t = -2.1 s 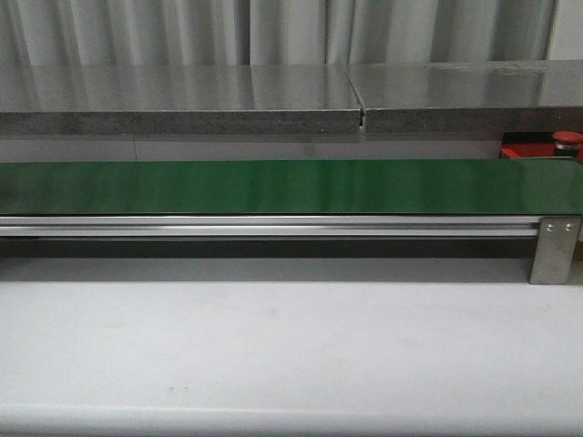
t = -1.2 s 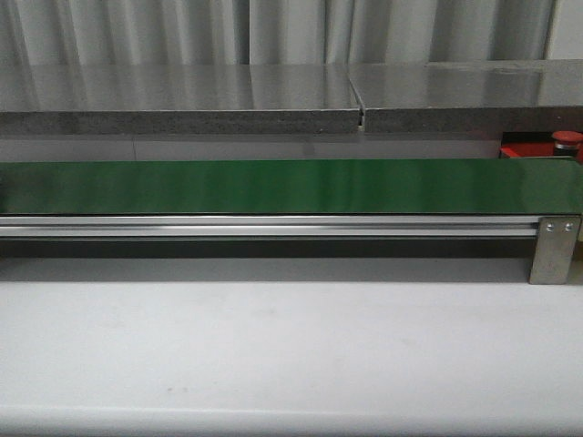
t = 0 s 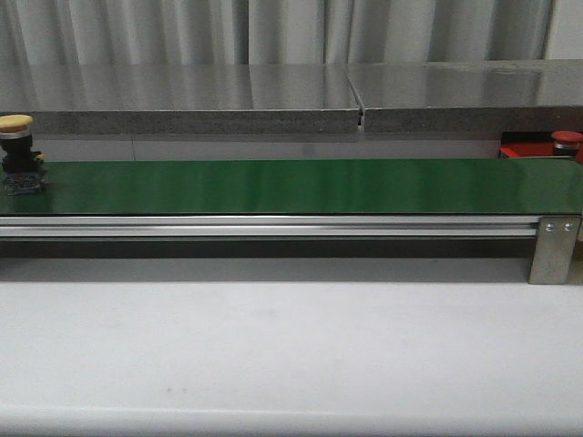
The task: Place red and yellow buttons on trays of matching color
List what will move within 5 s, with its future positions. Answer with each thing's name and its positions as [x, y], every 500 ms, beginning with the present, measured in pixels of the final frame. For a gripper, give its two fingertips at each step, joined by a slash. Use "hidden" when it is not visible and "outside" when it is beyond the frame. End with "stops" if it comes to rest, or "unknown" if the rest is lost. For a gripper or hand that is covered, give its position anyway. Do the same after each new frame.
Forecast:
yellow mushroom push button: [20, 155] [39, 154] [58, 154] [75, 154] [94, 154] [114, 154] [135, 154] [155, 154] [176, 154] [196, 154] [215, 154]

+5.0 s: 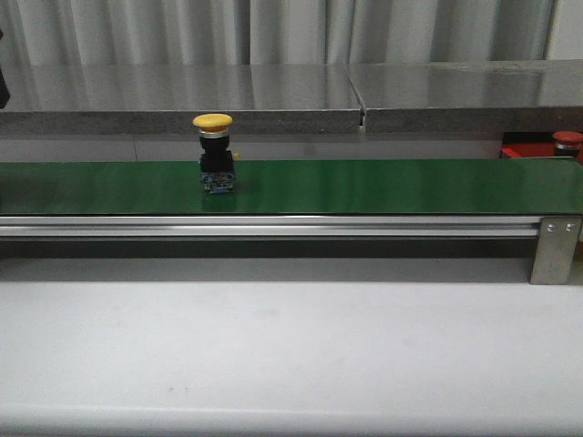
yellow mushroom push button: [215, 154] [235, 154] [255, 154] [275, 154] [294, 154] [314, 154] [333, 153] [353, 153] [373, 152] [415, 95] hidden
red mushroom push button: hidden hidden [11, 154] [22, 154] [40, 154] [58, 154] [77, 154] [96, 153] [115, 153] [134, 153] [153, 153]
robot's right gripper: outside outside outside outside outside outside [573, 42]/outside [379, 110]/[422, 104] [351, 136]/[388, 127] [372, 116]/[394, 109] outside

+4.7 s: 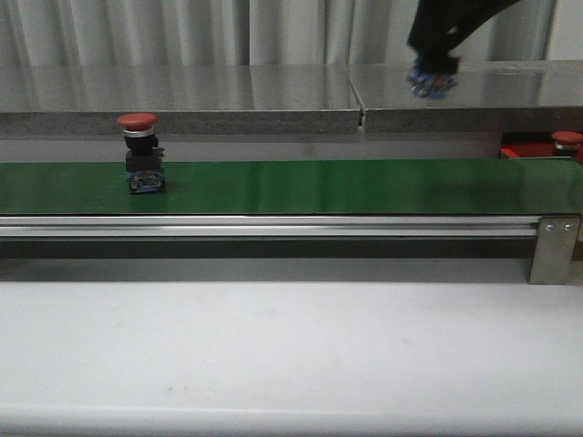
red mushroom push button: [142, 153] [160, 153] [180, 153] [200, 153] [218, 153] [238, 153] [258, 153] [277, 153] [297, 152] [317, 152] [337, 152]
robot's right gripper: [418, 36]/[442, 31] outside outside outside outside outside outside outside outside [421, 111]/[457, 103] [368, 130]/[401, 120]

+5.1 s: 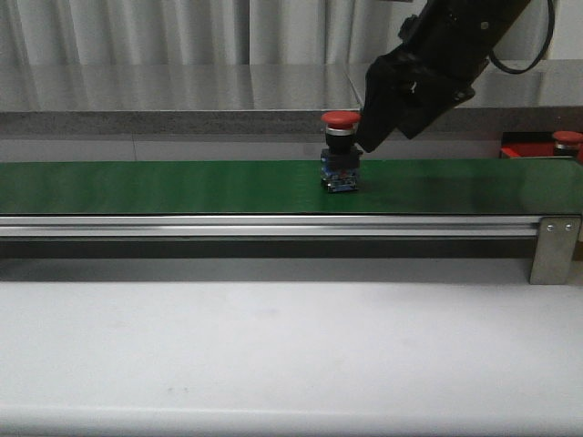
red mushroom push button: [341, 152] [359, 152] [376, 152] [423, 91] [574, 15] hidden hidden hidden hidden hidden hidden
robot's right gripper: [367, 137]/[401, 127] [361, 137]/[393, 126] [357, 140]/[382, 131] [408, 69]/[428, 65] outside outside outside outside outside outside outside

